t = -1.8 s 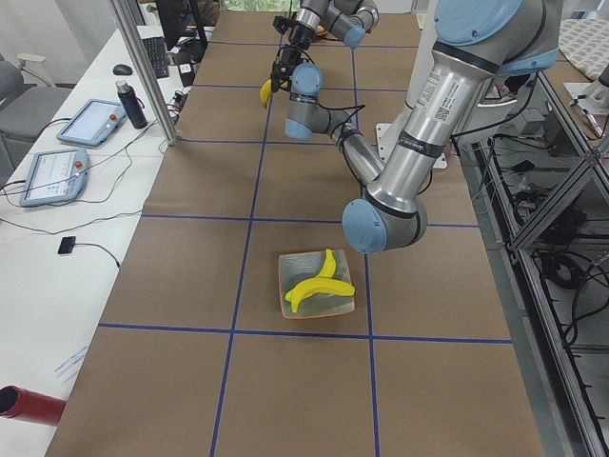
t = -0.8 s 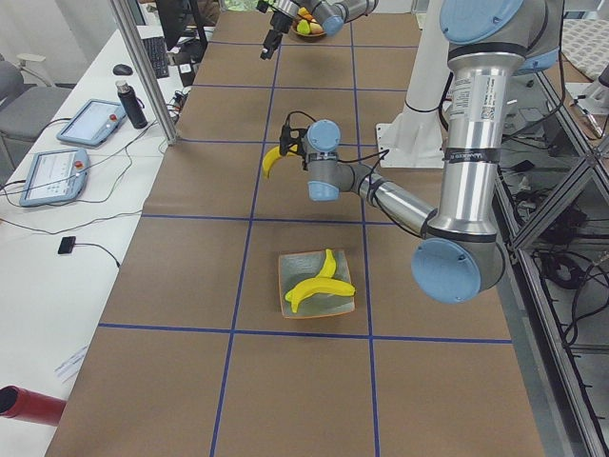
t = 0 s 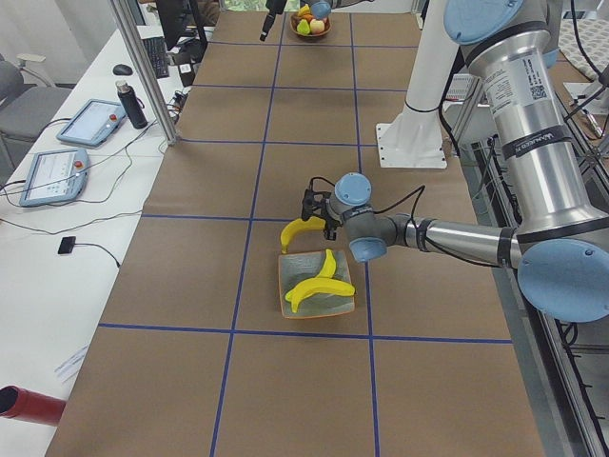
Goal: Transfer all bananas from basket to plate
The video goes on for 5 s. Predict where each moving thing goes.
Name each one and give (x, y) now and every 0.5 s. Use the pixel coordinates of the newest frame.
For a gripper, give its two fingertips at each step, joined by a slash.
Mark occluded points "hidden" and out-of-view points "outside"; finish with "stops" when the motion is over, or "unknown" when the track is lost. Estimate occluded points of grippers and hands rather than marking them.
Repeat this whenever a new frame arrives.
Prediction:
yellow banana: (302, 228) (293, 248) (295, 260) (305, 267) (310, 270) stops
robot's left gripper: (326, 232)/(327, 222) (314, 252)/(316, 241) (312, 263)/(314, 253) (312, 264)/(317, 238) (310, 245)/(316, 219) (304, 235)/(311, 209) (302, 231)/(309, 205) (301, 230)/(309, 204) (300, 229)/(308, 204) stops
robot's right gripper: (262, 41)/(265, 37) (263, 41)/(266, 36) (264, 41)/(266, 36) (263, 40)/(266, 35) (269, 33)/(270, 27) (288, 19)/(286, 11) (298, 8)/(295, 0) (301, 5)/outside (307, 8)/outside (312, 11)/(312, 3) (317, 14)/(317, 7)

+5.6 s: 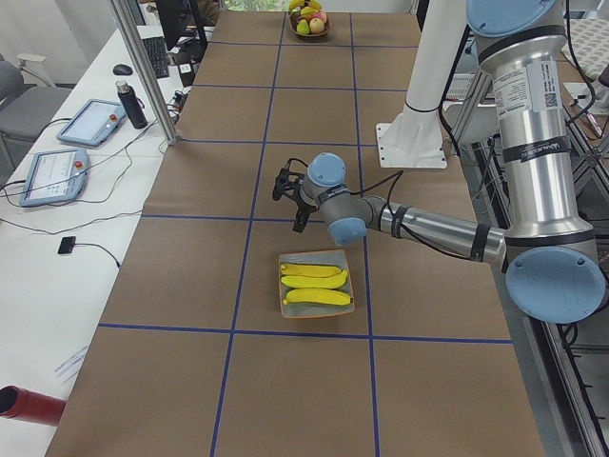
yellow banana: (304, 4) (285, 2) (265, 1) (242, 14) (246, 34) (257, 50) (269, 66) (278, 77) (282, 82) (284, 98) (284, 127)
robot's left gripper: (297, 226)/(305, 201) (293, 222)/(301, 197) (276, 179)/(280, 153) (273, 143)/(277, 117) (281, 117)/(286, 92) (289, 105)/(295, 80) (302, 99)/(308, 73) (304, 97)/(311, 71) (306, 89)/(311, 74) (308, 90)/(311, 80) (306, 123)/(308, 112)
robot's right gripper: (308, 8)/(307, 4) outside outside (244, 18)/(246, 16) (246, 35)/(250, 36) (258, 57)/(262, 59) (274, 72)/(279, 75) (286, 77)/(290, 80) (291, 78)/(295, 81) (287, 69)/(293, 76) (267, 57)/(274, 61)

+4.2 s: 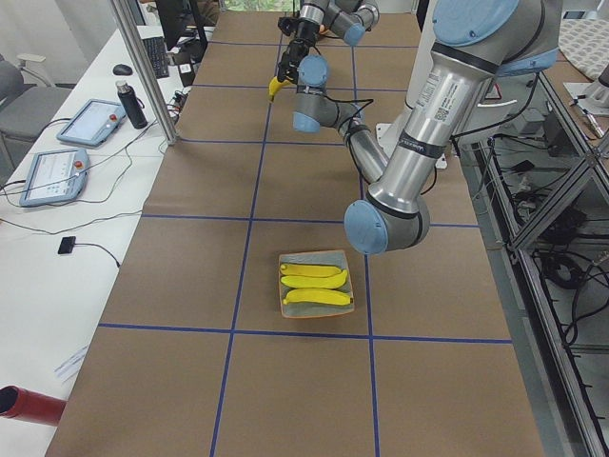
yellow banana: (284, 84) (284, 113) (285, 143) (296, 191) (302, 224) (306, 251) (308, 258) stops
robot's left gripper: (307, 87)/(310, 77) (308, 103)/(310, 92) (306, 147)/(309, 137) (313, 199)/(317, 189) (316, 249)/(321, 239) (312, 264)/(319, 252) (306, 261)/(319, 239) (296, 261)/(308, 235) (277, 298)/(293, 269) (287, 357)/(300, 322) (296, 367)/(303, 329)
robot's right gripper: (290, 77)/(295, 81) (278, 60)/(285, 68) (262, 56)/(268, 55) (264, 42)/(266, 34) (267, 30)/(268, 22) (267, 29)/(268, 21) (267, 29)/(268, 20) (274, 24)/(274, 16) (289, 10)/(286, 1) (310, 3)/outside (312, 2)/outside

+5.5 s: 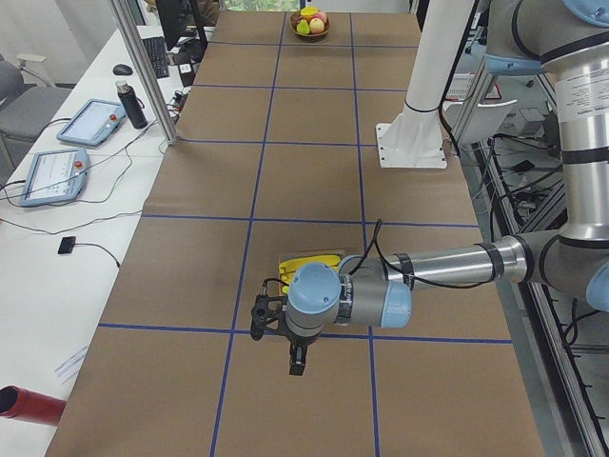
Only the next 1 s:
robot's left gripper: (295, 365)/(299, 328) (292, 353)/(295, 315) (294, 349)/(296, 312)

